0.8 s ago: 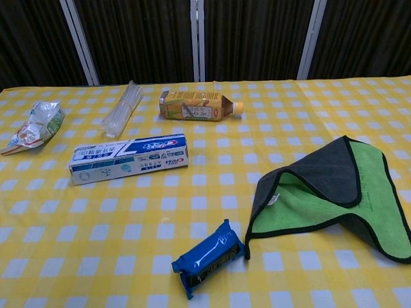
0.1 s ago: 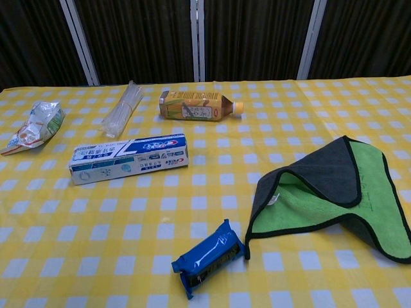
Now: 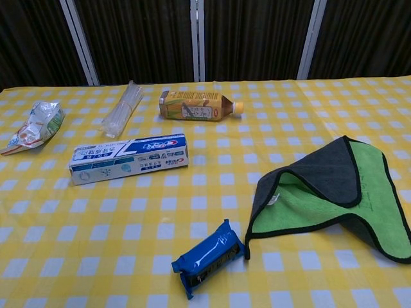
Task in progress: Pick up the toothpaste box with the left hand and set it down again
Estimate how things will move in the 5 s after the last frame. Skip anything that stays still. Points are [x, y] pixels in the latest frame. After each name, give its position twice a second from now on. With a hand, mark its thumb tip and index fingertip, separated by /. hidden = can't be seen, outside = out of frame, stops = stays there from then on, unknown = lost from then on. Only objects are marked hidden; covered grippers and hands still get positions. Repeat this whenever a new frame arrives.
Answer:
blue and white toothpaste box: [129, 158] [129, 158] [129, 158] [129, 158] [129, 158] [133, 154] [139, 143] [154, 98] [176, 45] [188, 25] [185, 10]
blue and white toothpaste tube: hidden hidden hidden hidden hidden hidden hidden hidden hidden [158, 112] [178, 126]
five-fingered robot hand: outside outside [69, 139]/[96, 73] [134, 158]/[153, 119] [152, 166]/[166, 130] [160, 161]/[171, 130] [168, 149]/[177, 120] [181, 101]/[187, 65] [197, 40]/[190, 3] [198, 22]/[186, 0] outside

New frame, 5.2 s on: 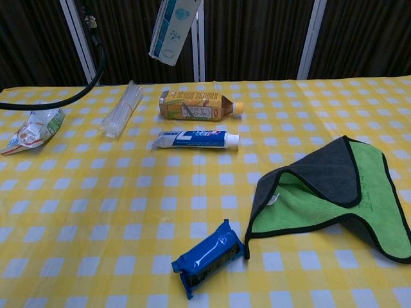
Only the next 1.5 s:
blue and white toothpaste box: [181, 4] [151, 90] [148, 171] [143, 182]
five-fingered robot hand: outside [156, 92]/[169, 44] [117, 169]/[149, 99] [56, 167]/[85, 81]

